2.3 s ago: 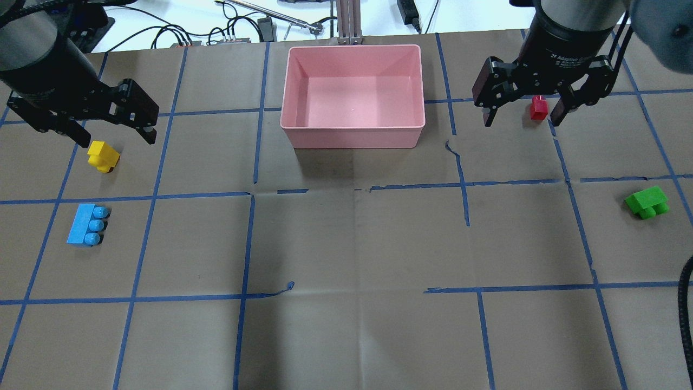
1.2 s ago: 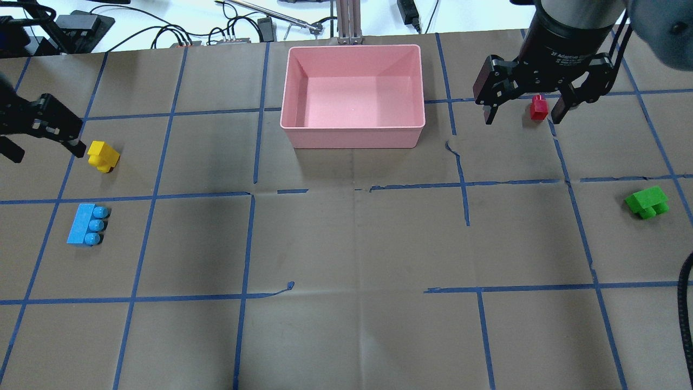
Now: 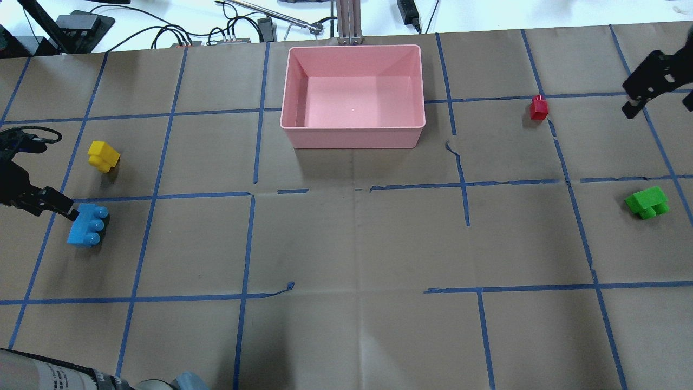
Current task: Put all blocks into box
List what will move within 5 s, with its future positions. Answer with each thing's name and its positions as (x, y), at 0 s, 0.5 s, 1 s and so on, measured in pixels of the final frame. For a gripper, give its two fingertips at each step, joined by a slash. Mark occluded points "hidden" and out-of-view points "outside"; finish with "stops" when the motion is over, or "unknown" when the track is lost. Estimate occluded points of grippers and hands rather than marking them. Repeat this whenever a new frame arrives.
blue block: (88, 224) (88, 224) (86, 223) (84, 218) (98, 185) (140, 147) (195, 120) (261, 99) (319, 94) (328, 113) (328, 113)
green block: (648, 202) (648, 202) (648, 202) (648, 202) (648, 202) (648, 202) (648, 202) (652, 187) (659, 143) (652, 93) (582, 67)
robot's left gripper: (41, 211)/(75, 215) (72, 216)/(104, 219) (87, 216)/(108, 218) (82, 210)/(103, 212) (94, 174)/(115, 179) (137, 133)/(158, 139) (195, 109)/(220, 112) (266, 77)/(291, 79) (310, 76)/(337, 80) (265, 70)/(303, 73) (161, 89)/(202, 86)
robot's right gripper: (628, 115)/(684, 108) outside (682, 178)/outside (647, 196)/(684, 188) (636, 204)/(671, 196) (634, 207)/(669, 199) (637, 208)/(663, 202) (640, 200)/(665, 194) (651, 149)/(679, 142) (627, 92)/(660, 85) (534, 63)/(568, 59)

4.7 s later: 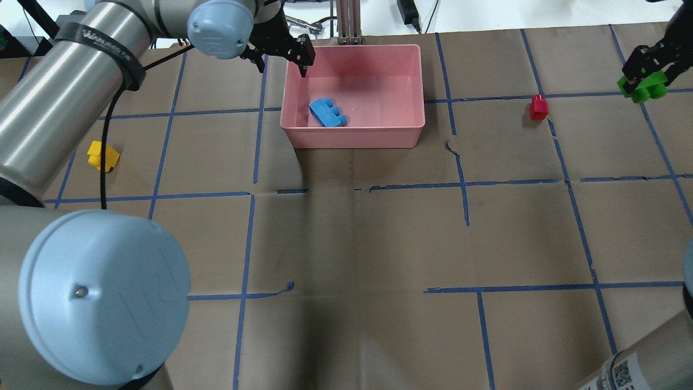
green block: (643, 85) (546, 56) (409, 70) (398, 85) (399, 100) (400, 115) stops
yellow block: (103, 156) (103, 156) (103, 156) (112, 145) (121, 133) (131, 122) (200, 90) (269, 73) (316, 100) (309, 96) (302, 117)
robot's left gripper: (229, 75)/(269, 76) (124, 100)/(164, 96) (73, 131)/(108, 134) (77, 146)/(107, 150) (90, 148)/(107, 150) (116, 124)/(128, 127) (186, 76)/(200, 78) (274, 67)/(289, 67) (295, 82)/(318, 84) (260, 81)/(301, 82) (190, 95)/(240, 92)
robot's right gripper: (599, 77)/(632, 71) (487, 62)/(520, 59) (383, 75)/(413, 76) (367, 92)/(393, 94) (363, 87)/(399, 90) (370, 73)/(410, 76) (432, 50)/(476, 51) (502, 54)/(543, 53) (524, 79)/(562, 79) (525, 93)/(561, 92) (523, 102)/(555, 101)

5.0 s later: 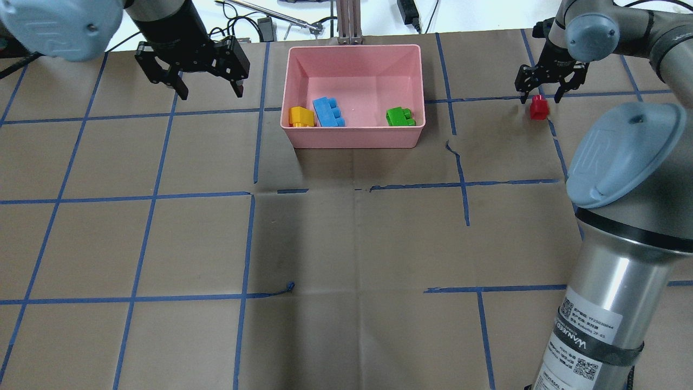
red block: (538, 107) (540, 105) (542, 103) (490, 94) (433, 84) (382, 78) (377, 84) (393, 74) (389, 79) stops
robot's left gripper: (187, 96)/(238, 93) (161, 107)/(216, 105) (151, 122)/(207, 119) (146, 122)/(203, 119) (143, 122)/(201, 119) (141, 123)/(199, 120) stops
robot's right gripper: (523, 102)/(555, 102) (528, 107)/(548, 106) (533, 103)/(546, 102) (530, 69)/(545, 68) (445, 53)/(461, 52) (373, 78)/(388, 78) (363, 80)/(393, 81) (361, 67)/(400, 69) (368, 65)/(408, 66) (424, 52)/(470, 52) (477, 68)/(534, 68)

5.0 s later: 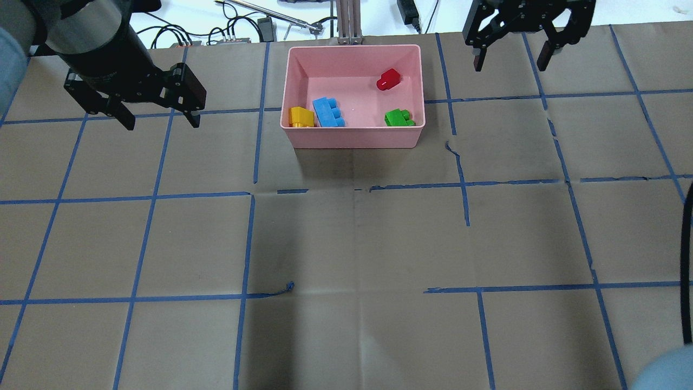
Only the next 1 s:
robot's right gripper: (478, 72)/(536, 73) (479, 120)/(538, 123) (477, 120)/(535, 123)

